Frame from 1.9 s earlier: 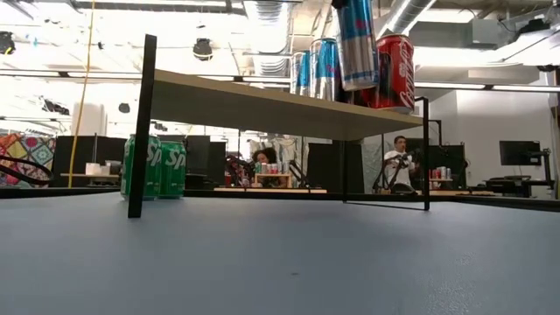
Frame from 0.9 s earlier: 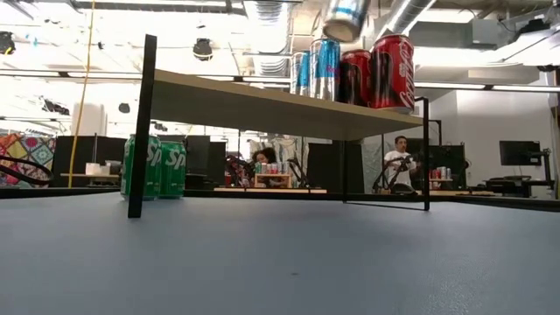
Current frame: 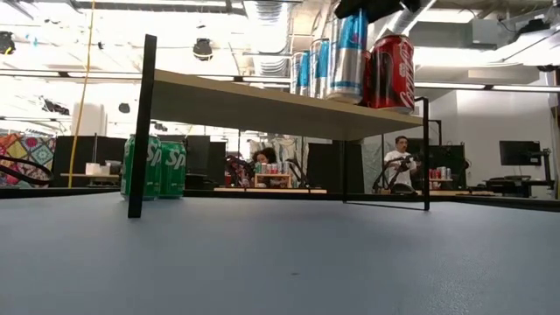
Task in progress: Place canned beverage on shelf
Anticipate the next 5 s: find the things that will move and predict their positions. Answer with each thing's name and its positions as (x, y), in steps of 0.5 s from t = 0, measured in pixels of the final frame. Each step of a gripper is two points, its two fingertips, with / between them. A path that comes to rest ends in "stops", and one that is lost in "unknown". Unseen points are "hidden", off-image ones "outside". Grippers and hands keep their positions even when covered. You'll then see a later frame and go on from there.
robot's right gripper: (333, 11)/(343, 21) (332, 21)/(341, 30) (334, 31)/(344, 39) (332, 28)/(346, 40) (326, 20)/(340, 33) (328, 17)/(343, 25) outside outside outside outside outside

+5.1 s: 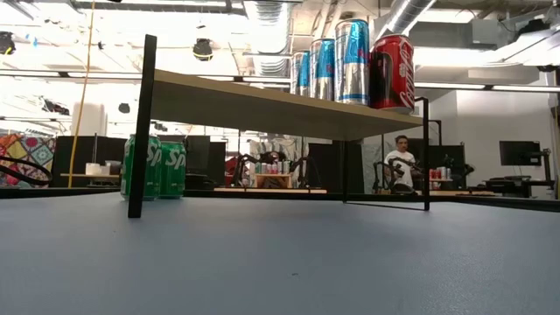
red Fanta can: hidden hidden hidden (558, 101) (473, 58) (324, 9) (287, 37) (272, 52) (265, 50) (259, 73) (262, 75)
robot's right gripper: outside outside outside outside/(551, 34) outside outside outside (269, 14)/(269, 26) (265, 12)/(265, 24) (256, 46)/(256, 56) (258, 50)/(259, 60)

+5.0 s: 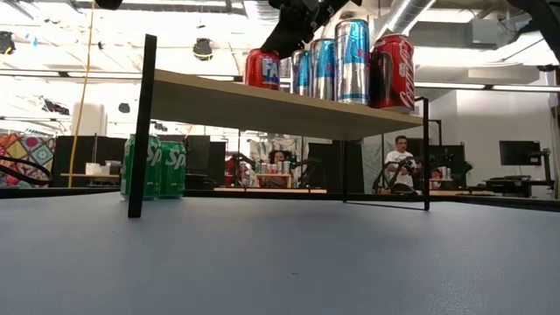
robot's right gripper: (258, 50)/(259, 60) (261, 50)/(261, 62) (262, 47)/(262, 58) (274, 3)/(273, 18) outside outside outside outside outside outside outside

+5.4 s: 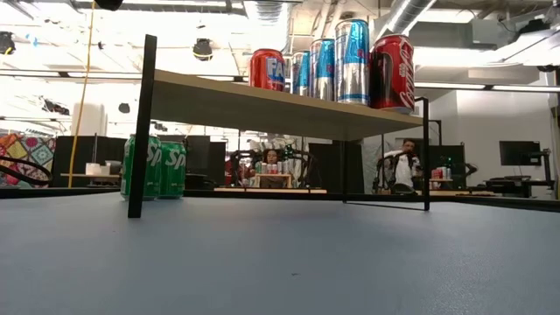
red Fanta can: hidden (529, 26) (439, 17) (325, 5) (304, 40) (302, 53) (306, 58) stops
robot's right gripper: outside outside outside outside (306, 6)/(292, 15) (312, 37)/(295, 37) (313, 35)/(293, 36) (296, 17)/(278, 12) outside (312, 19)/(312, 19) (307, 35)/(307, 35)

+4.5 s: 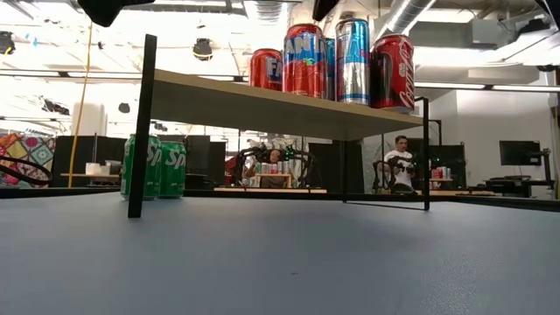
red Fanta can: (304, 62) (306, 62) (307, 61) (305, 63) (302, 64) (297, 66) (297, 66) (293, 67) stops
robot's left gripper: outside outside (160, 1)/outside (160, 1)/outside (160, 1)/outside (160, 3)/outside (160, 4)/outside (161, 5)/outside (161, 5)/outside (160, 6)/outside (142, 4)/outside
robot's right gripper: (312, 19)/(312, 19) (307, 35)/(307, 35) (303, 2)/(303, 2) (325, 21)/(325, 21) (309, 56)/(309, 56) (310, 53)/(309, 53) (312, 57)/(312, 57) (303, 55)/(303, 55) outside outside outside

